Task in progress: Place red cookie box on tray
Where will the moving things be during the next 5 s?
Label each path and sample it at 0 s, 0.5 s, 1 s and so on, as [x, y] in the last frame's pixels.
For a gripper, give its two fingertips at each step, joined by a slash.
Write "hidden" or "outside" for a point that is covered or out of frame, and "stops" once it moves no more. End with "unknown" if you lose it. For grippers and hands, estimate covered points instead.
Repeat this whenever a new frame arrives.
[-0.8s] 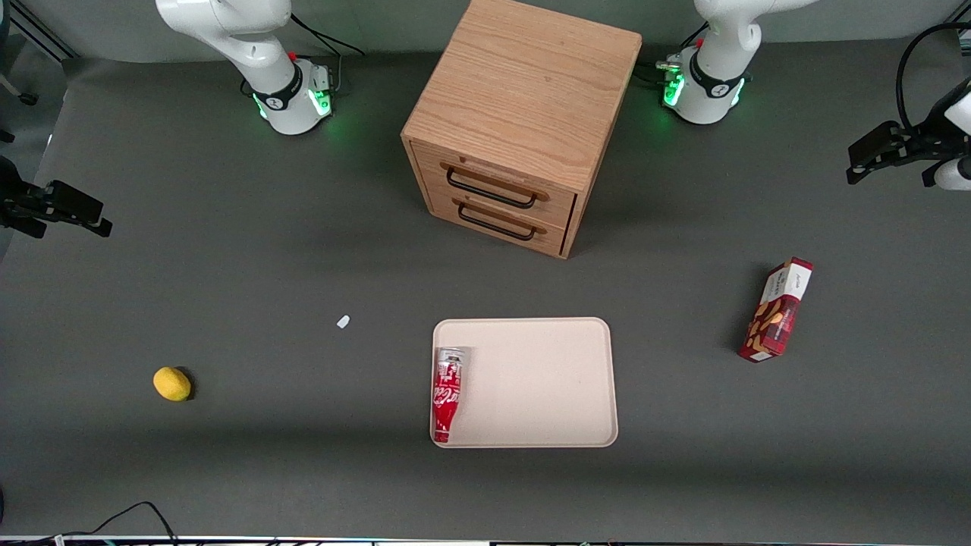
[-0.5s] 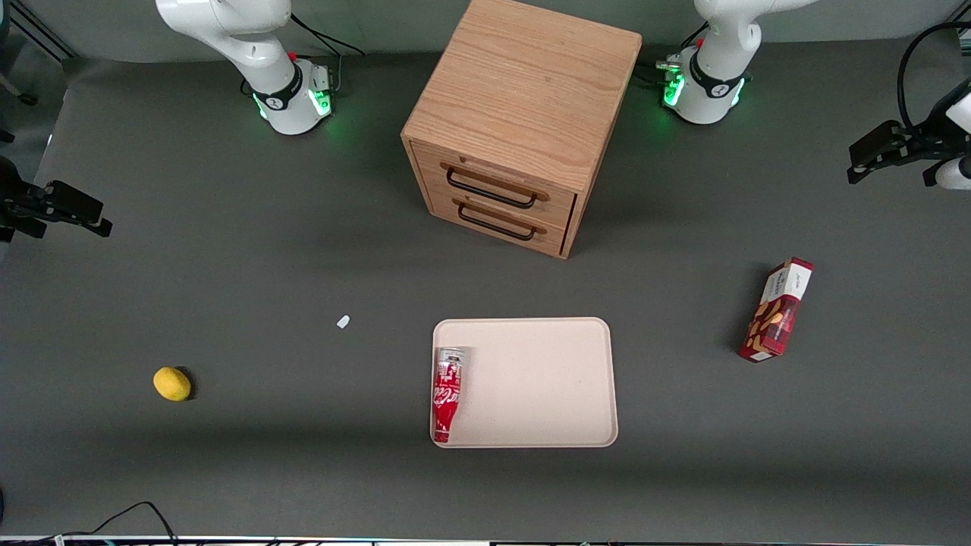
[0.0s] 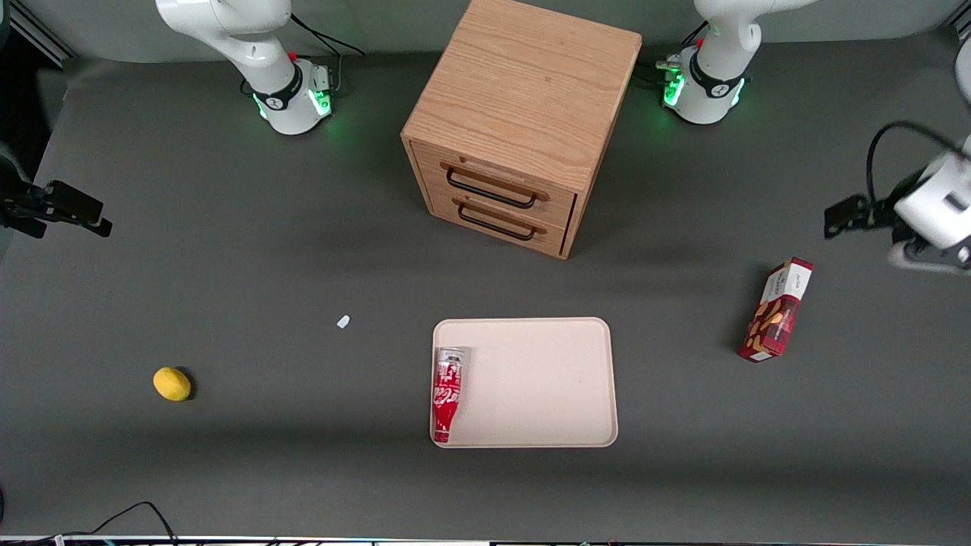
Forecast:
red cookie box: [777, 309] [777, 309] [777, 309] [777, 309] [776, 309] [796, 312] [788, 308] [716, 325] [617, 359] [598, 376] [598, 376]
gripper: [828, 233]/[891, 238] [786, 299]/[837, 312] [761, 310]/[806, 325] [758, 309]/[793, 322] [769, 313]/[778, 316] [791, 316]/[798, 318] [791, 314]/[799, 315] [710, 330]/[718, 330] [614, 367]/[622, 367] [591, 383]/[598, 383] [595, 384]/[602, 383]

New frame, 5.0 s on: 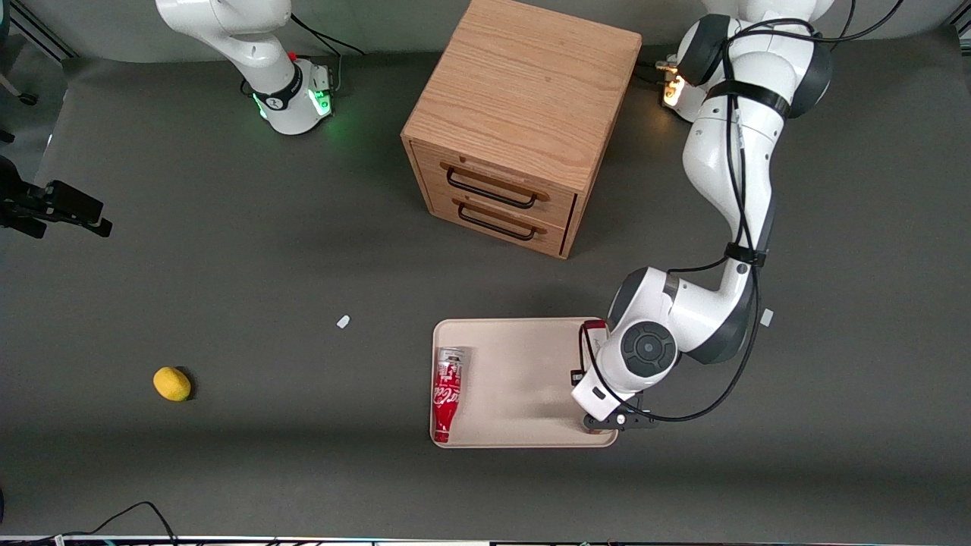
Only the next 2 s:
gripper: [595, 383]/[602, 383] [581, 385]/[616, 384] [576, 390]/[622, 387] [626, 379]/[677, 371] [751, 313]/[809, 310]

